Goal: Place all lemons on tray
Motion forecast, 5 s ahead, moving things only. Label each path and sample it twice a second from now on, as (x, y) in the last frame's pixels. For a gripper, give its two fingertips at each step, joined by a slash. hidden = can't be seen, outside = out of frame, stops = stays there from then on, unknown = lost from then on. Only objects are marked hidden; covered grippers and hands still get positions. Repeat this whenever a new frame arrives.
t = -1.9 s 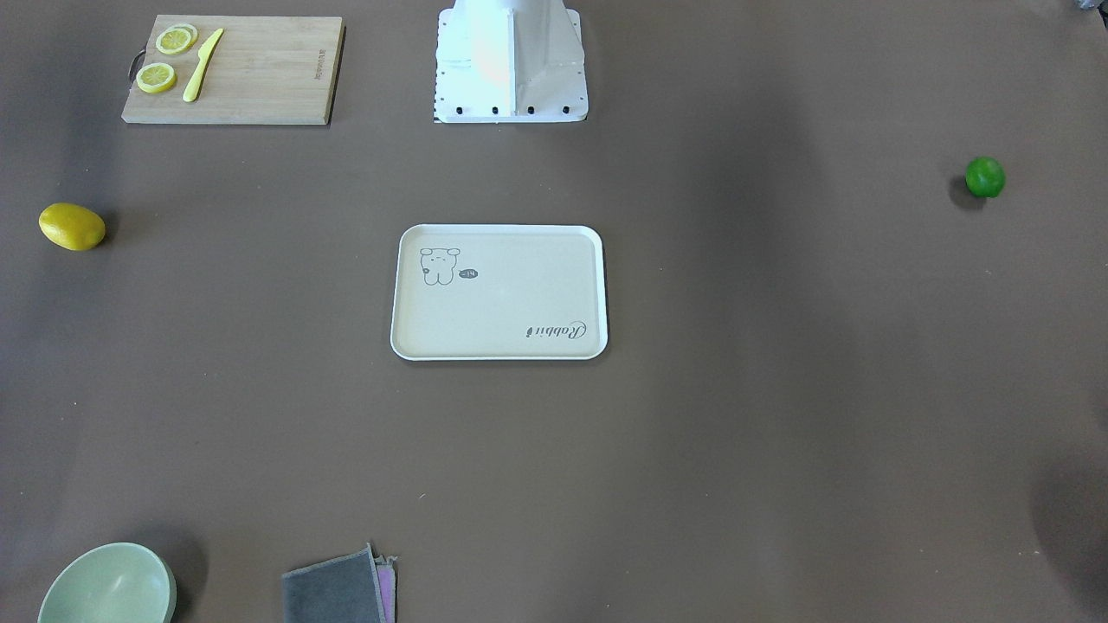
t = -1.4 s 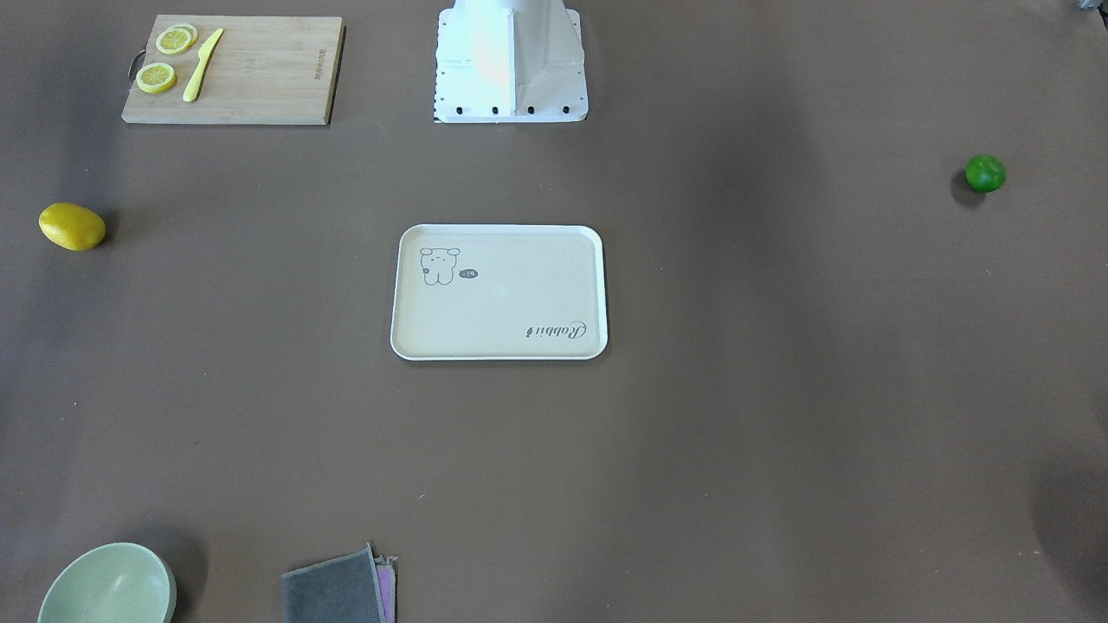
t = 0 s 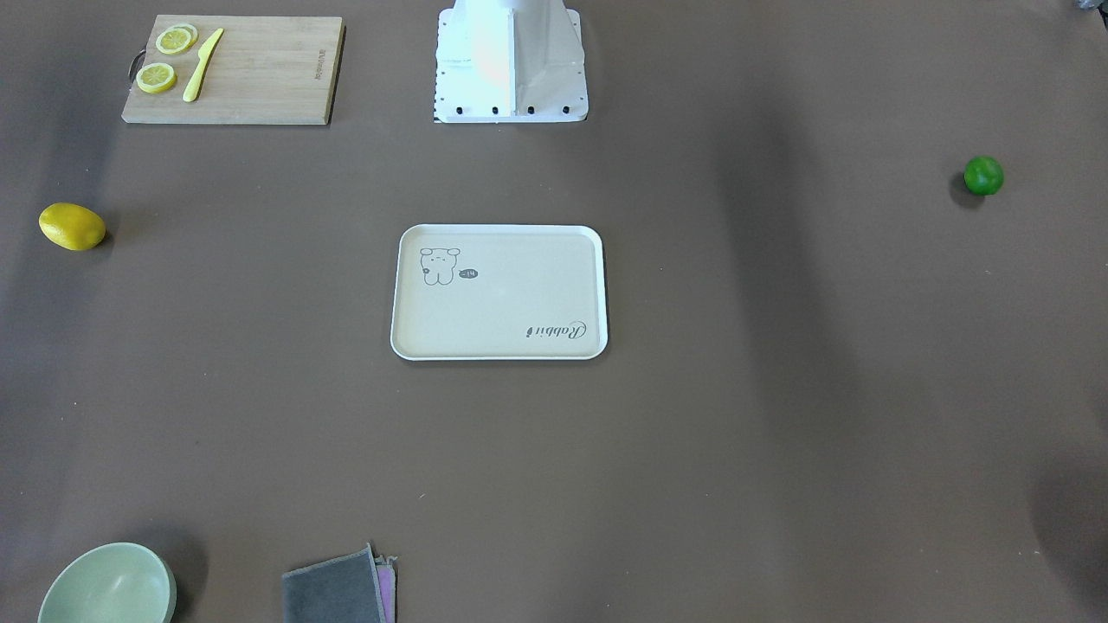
green lime: (983, 176) (983, 176) (983, 176) (983, 176) (983, 176) (983, 176) (983, 176) (983, 176) (983, 176) (973, 178) (953, 180)
robot's left gripper: outside outside outside/(1105, 158) outside/(1069, 174) (1095, 171)/(1036, 164) (1063, 176)/(1009, 165) (1027, 178)/(978, 164) (1016, 176)/(971, 163) (1003, 186)/(960, 172) (983, 188)/(959, 179) (957, 189)/(934, 179)

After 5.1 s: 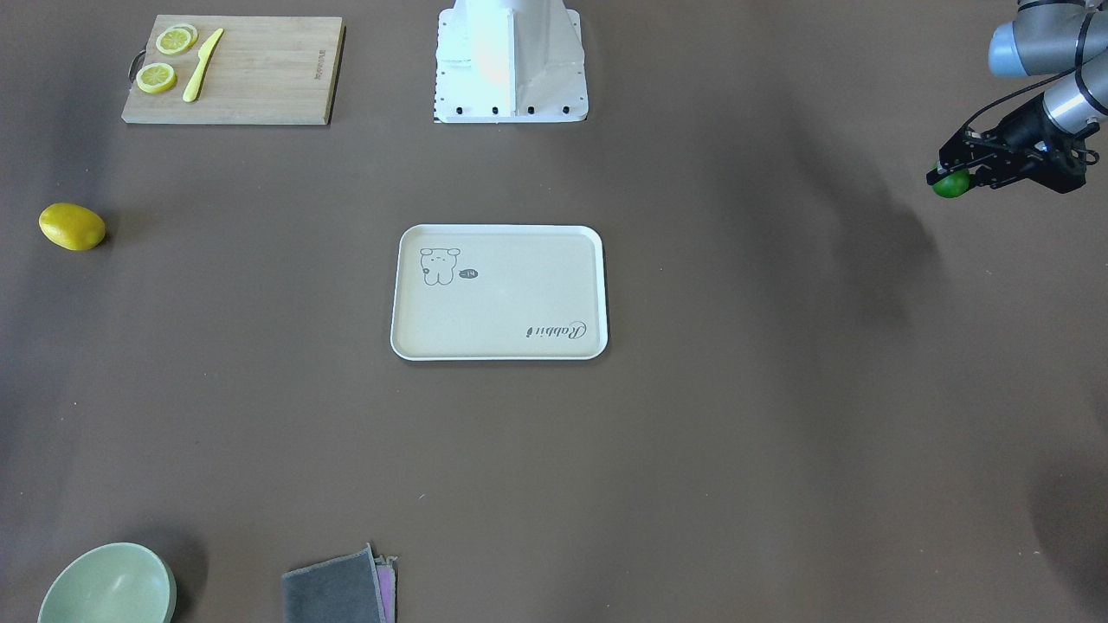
green lime: (950, 180) (824, 221) (698, 261) (613, 286) (565, 295) (521, 304) stops
robot's left gripper: (951, 193)/(928, 182) (886, 243)/(863, 231) (740, 290)/(713, 277) (595, 294)/(564, 284) (570, 295)/(531, 283) (573, 272)/(516, 252) (650, 244)/(586, 227) (733, 257)/(668, 238) (752, 260)/(687, 241) (872, 278)/(804, 256) (924, 278)/(854, 255)
robot's right gripper: outside outside outside outside outside outside outside (22, 206)/outside (50, 202)/outside (45, 186)/outside (77, 181)/(23, 220)

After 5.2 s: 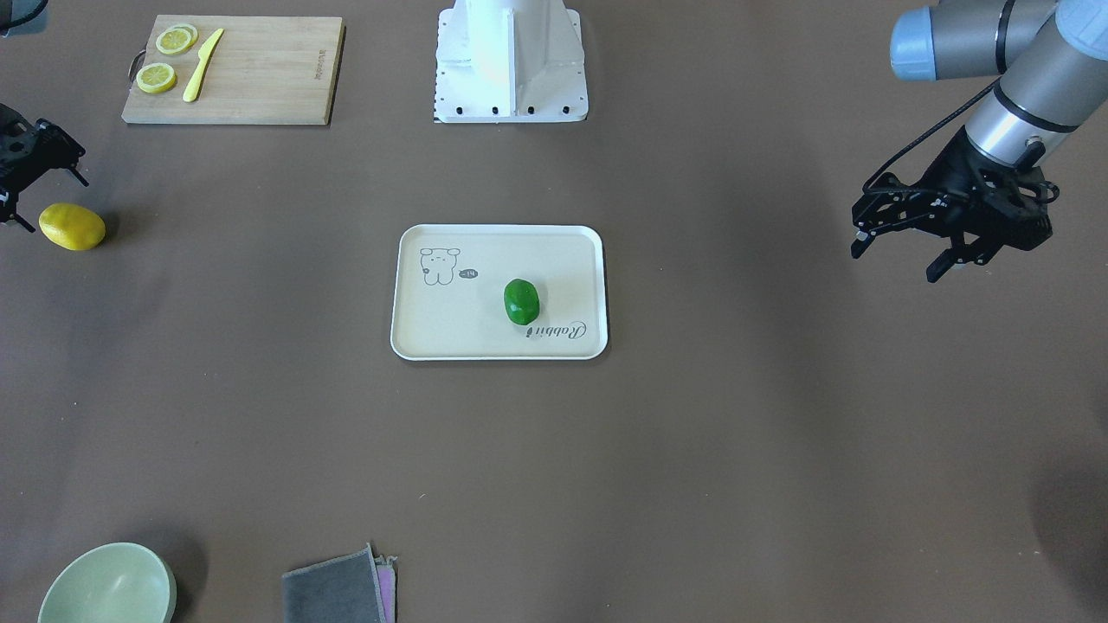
yellow lemon: (71, 227) (71, 227) (71, 227) (98, 227) (162, 229) (289, 235) (416, 241) (460, 247) (468, 254) stops
robot's left gripper: (926, 277)/(857, 255) (931, 273)/(862, 251) (932, 271)/(863, 249) (933, 271)/(864, 250) (932, 271)/(863, 250) (930, 272)/(861, 252) (929, 272)/(861, 252) (929, 272)/(861, 252) (925, 267)/(858, 246) (979, 272)/(908, 249) outside
robot's right gripper: (84, 183)/(33, 222) (92, 195)/(44, 235) (89, 204)/(44, 240) (97, 211)/(63, 236) (188, 213)/(150, 232) (347, 216)/(309, 227) (454, 222)/(415, 228) (491, 243)/(444, 250) (474, 254)/(411, 261) (356, 288)/(285, 299) (142, 267)/(63, 289)

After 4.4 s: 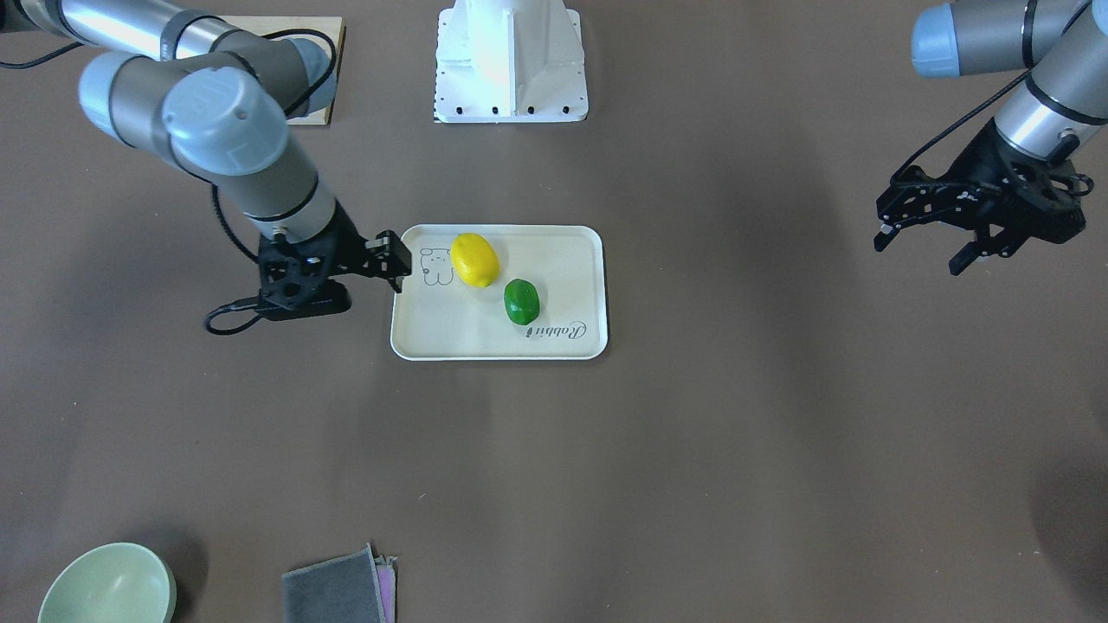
robot's left gripper: (952, 270)/(883, 248) outside/(1061, 241) outside outside outside outside outside outside outside outside outside
robot's right gripper: (395, 284)/(327, 293) (204, 275)/(128, 295) outside outside outside outside outside outside outside outside outside

